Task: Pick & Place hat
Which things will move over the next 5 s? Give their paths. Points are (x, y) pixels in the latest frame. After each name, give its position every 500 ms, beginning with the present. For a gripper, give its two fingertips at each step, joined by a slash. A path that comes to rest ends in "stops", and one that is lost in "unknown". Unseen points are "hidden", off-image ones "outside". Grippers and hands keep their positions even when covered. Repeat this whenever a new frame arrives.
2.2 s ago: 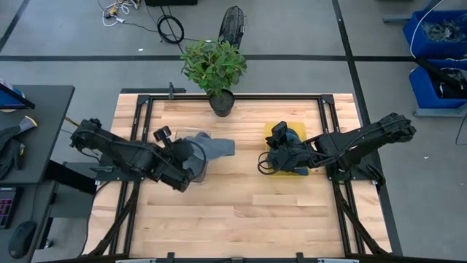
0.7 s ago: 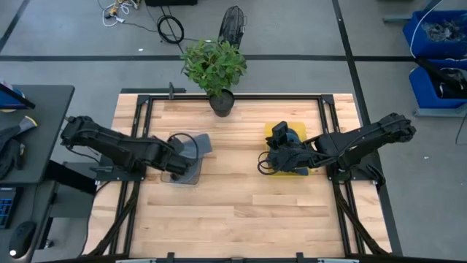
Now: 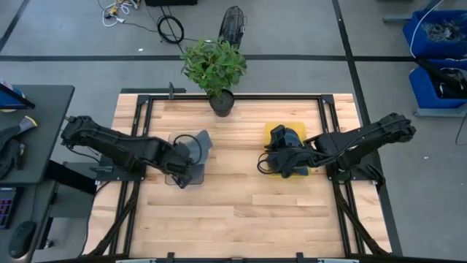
gray cap: (190, 156) (190, 156) (190, 156) (190, 156) (190, 156) (188, 158) (187, 159) (185, 160) (181, 161) (168, 163) (158, 167)
clear plastic container: (185, 159) (185, 159) (185, 159) (185, 159) (185, 159) (184, 159) (183, 160) (182, 161) (180, 161) (166, 163) (157, 166)
robot's left gripper: (177, 167)/(183, 173) (180, 149)/(184, 154) (183, 151)/(183, 152) (190, 150)/(190, 150) (184, 150)/(184, 151) (179, 151)/(179, 152) (181, 149)/(181, 149) (197, 150)/(197, 150) (188, 151)/(188, 151) (178, 153)/(178, 153) (158, 159)/(158, 159)
robot's right gripper: (265, 150)/(265, 146) (265, 156)/(264, 152) (243, 152)/(243, 152) (222, 141)/(222, 141) (208, 143)/(208, 143) (196, 142)/(196, 142) (201, 145)/(201, 145) (198, 143)/(198, 143) (197, 144)/(197, 144) (198, 143)/(198, 143) (201, 143)/(201, 143)

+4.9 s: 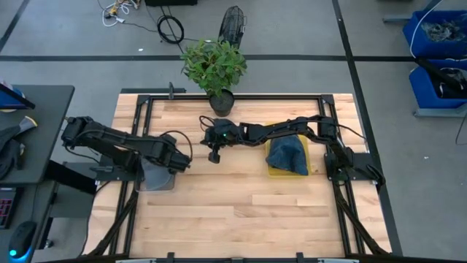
gray cap: (158, 167) (157, 168) (158, 169) (161, 170) (165, 171) (174, 169) (183, 166) stops
clear plastic container: (158, 165) (156, 167) (156, 167) (158, 168) (163, 169) (172, 167) (181, 164) stops
robot's left gripper: (160, 156)/(160, 156) (160, 159)/(160, 159) (162, 164)/(162, 164) (170, 166)/(170, 166) (176, 167)/(176, 167) (194, 162)/(194, 162) (200, 142)/(200, 142) (198, 138)/(198, 138) (178, 147)/(178, 147) (181, 138)/(181, 138) (169, 134)/(169, 134)
robot's right gripper: (201, 143)/(201, 143) (201, 143)/(201, 143) (203, 143)/(203, 143) (211, 142)/(211, 142) (235, 138)/(235, 138) (248, 135)/(248, 134) (253, 138)/(253, 137) (273, 143)/(273, 143) (297, 138)/(297, 138) (323, 133)/(323, 133) (320, 130)/(320, 130)

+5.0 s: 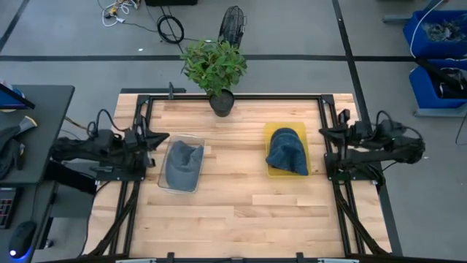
robot's left gripper: (169, 134)/(169, 134) (174, 139)/(174, 140) (178, 145)/(178, 145) (181, 149)/(181, 149) stops
robot's right gripper: (318, 131)/(318, 130) (297, 142)/(297, 142) (294, 144)/(294, 144) stops

